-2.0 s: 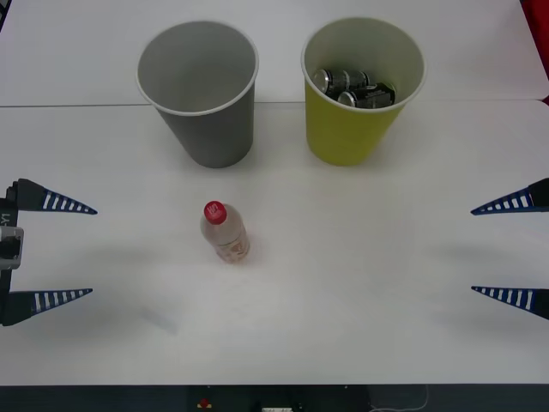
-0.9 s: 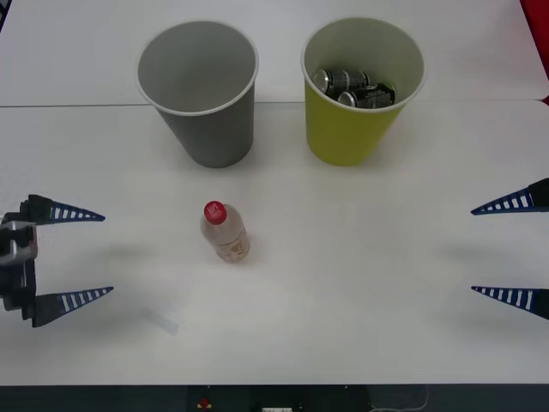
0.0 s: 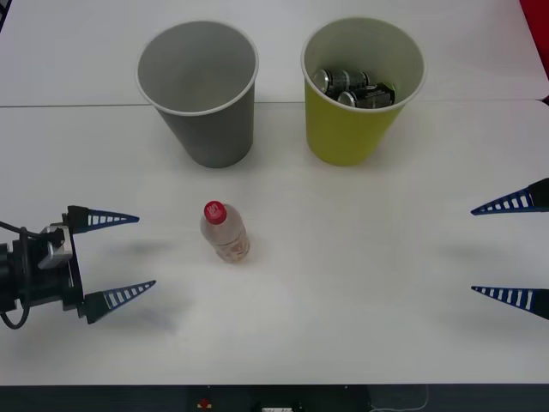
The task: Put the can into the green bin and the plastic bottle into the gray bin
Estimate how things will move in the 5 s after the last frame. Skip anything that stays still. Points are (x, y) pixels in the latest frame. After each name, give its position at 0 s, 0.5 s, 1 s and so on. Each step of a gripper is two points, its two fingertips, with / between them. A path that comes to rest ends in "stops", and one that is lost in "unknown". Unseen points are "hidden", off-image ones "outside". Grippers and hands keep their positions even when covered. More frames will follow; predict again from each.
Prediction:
plastic bottle with red cap: (226, 233) (226, 233) (226, 233) (226, 233) (226, 233) (226, 231) (225, 233) (197, 220) (168, 193) (141, 149) (115, 91)
robot's left gripper: (151, 281)/(136, 223) (173, 276)/(156, 221) (205, 265)/(187, 216) (237, 259)/(218, 212) (251, 253)/(232, 211) (245, 237)/(240, 226) (241, 242)/(237, 231) (216, 232)/(210, 222) (190, 205)/(182, 198) (167, 163)/(157, 158) (141, 106)/(131, 101)

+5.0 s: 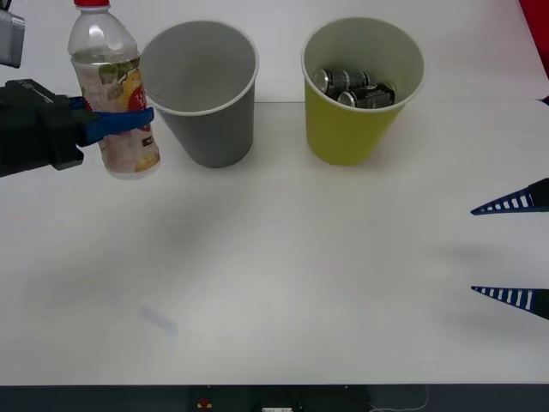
plastic bottle with red cap: (115, 91) (129, 37) (169, 10) (189, 18) (198, 113) (198, 107) stops
robot's left gripper: (141, 106)/(131, 101) (148, 45)/(138, 41) (185, 22)/(175, 18) (202, 22)/(185, 14) (209, 32)/(170, 10) (171, 77)/(134, 42) (132, 148)/(99, 98) (127, 204)/(102, 142) (132, 254)/(124, 184) (128, 278)/(124, 208) (128, 284)/(123, 214)

